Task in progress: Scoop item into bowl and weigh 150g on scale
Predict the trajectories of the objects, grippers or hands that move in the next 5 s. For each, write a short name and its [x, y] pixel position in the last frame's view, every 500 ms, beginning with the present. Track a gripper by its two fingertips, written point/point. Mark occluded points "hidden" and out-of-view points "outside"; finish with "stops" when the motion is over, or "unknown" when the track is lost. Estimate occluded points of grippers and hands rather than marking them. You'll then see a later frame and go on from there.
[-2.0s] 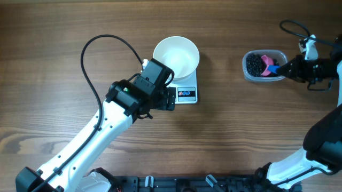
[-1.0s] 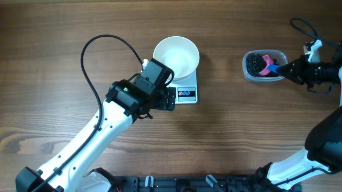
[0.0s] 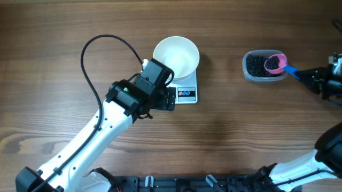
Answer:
pink scoop with blue handle: [279, 66] [266, 54] [209, 44] [199, 44] [189, 44] [188, 39] [189, 38] [253, 18] [282, 58] [270, 60] [266, 68]
robot's right gripper: [297, 74]/[297, 75] [285, 66]/[285, 66] [232, 53]/[232, 53] [204, 51]/[205, 50] [201, 53]/[202, 52] [201, 49]/[202, 48] [203, 48]/[204, 47] [265, 36]/[267, 36] [288, 65]/[289, 65] [271, 69]/[272, 69] [268, 76]/[269, 75]

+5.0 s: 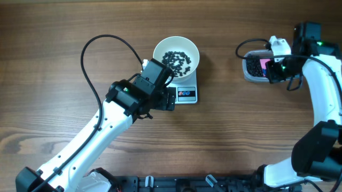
pink scoop with blue handle: [266, 68] [266, 68] [268, 68] [271, 64] [273, 56] [242, 44] [213, 45] [185, 50] [185, 44] [186, 39] [194, 27]
robot's right gripper: [268, 76]/[269, 75] [269, 76]/[270, 76] [275, 75]/[276, 76] [282, 71]/[283, 72] [299, 69]/[299, 70] [274, 55]/[273, 56] [206, 59]/[207, 59] [202, 57]/[203, 56] [197, 57]/[198, 56] [201, 50]/[202, 48] [199, 48]/[200, 47]

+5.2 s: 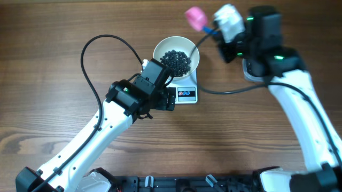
pink scoop with blue handle: [199, 21] [281, 56] [274, 62] [266, 68] [265, 68] [265, 68] [265, 68] [268, 67] [275, 66] [259, 63] [227, 58]
robot's right gripper: [217, 35]/[219, 34] [285, 64]/[287, 64] [275, 71]/[276, 71] [269, 76]/[270, 76] [271, 76]/[272, 76] [270, 75]/[271, 75] [272, 76]/[273, 76] [276, 73]/[277, 74] [290, 75]/[290, 75] [296, 71]/[296, 72] [268, 60]/[268, 61]

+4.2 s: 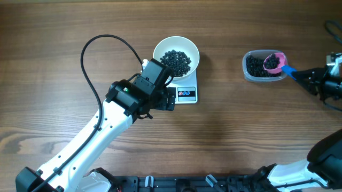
pink scoop with blue handle: [278, 65] [246, 61] [214, 57] [182, 52] [182, 49] [182, 45] [183, 41] [217, 43] [251, 45] [276, 53] [279, 62]
robot's right gripper: [293, 75]/[294, 76] [295, 69]/[294, 69] [242, 55]/[242, 55] [199, 59]/[200, 59] [201, 55]/[202, 54] [199, 56]/[200, 55] [201, 51]/[202, 49] [214, 31]/[215, 31] [304, 32]/[305, 32] [286, 66]/[288, 66] [290, 70]/[291, 70]

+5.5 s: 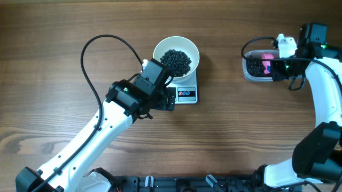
pink scoop with blue handle: [268, 64] [267, 65] [267, 67] [267, 67] [273, 66] [261, 61] [223, 55] [182, 55] [182, 51] [181, 46] [181, 41]
robot's right gripper: [273, 73]/[274, 73] [264, 77]/[265, 77] [272, 79]/[273, 79] [278, 77]/[279, 77] [288, 77]/[288, 78] [291, 74]/[290, 74] [237, 65]/[237, 65] [202, 62]/[203, 62] [202, 58]/[202, 58] [199, 56]/[200, 55] [198, 53]/[199, 52]

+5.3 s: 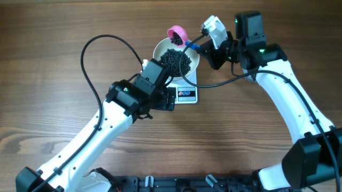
pink scoop with blue handle: [181, 38] [183, 41] [182, 43] [182, 46] [182, 49] [182, 48] [184, 45] [204, 33] [228, 28] [241, 43] [253, 58]
robot's right gripper: [199, 50]/[200, 49] [200, 52]/[200, 51] [200, 53]/[201, 52] [200, 55]/[200, 54] [198, 59]/[199, 58] [199, 57]/[199, 56] [199, 53]/[200, 52] [193, 56]/[194, 55] [287, 49]/[288, 49] [284, 71]/[285, 71] [269, 73]/[270, 74]

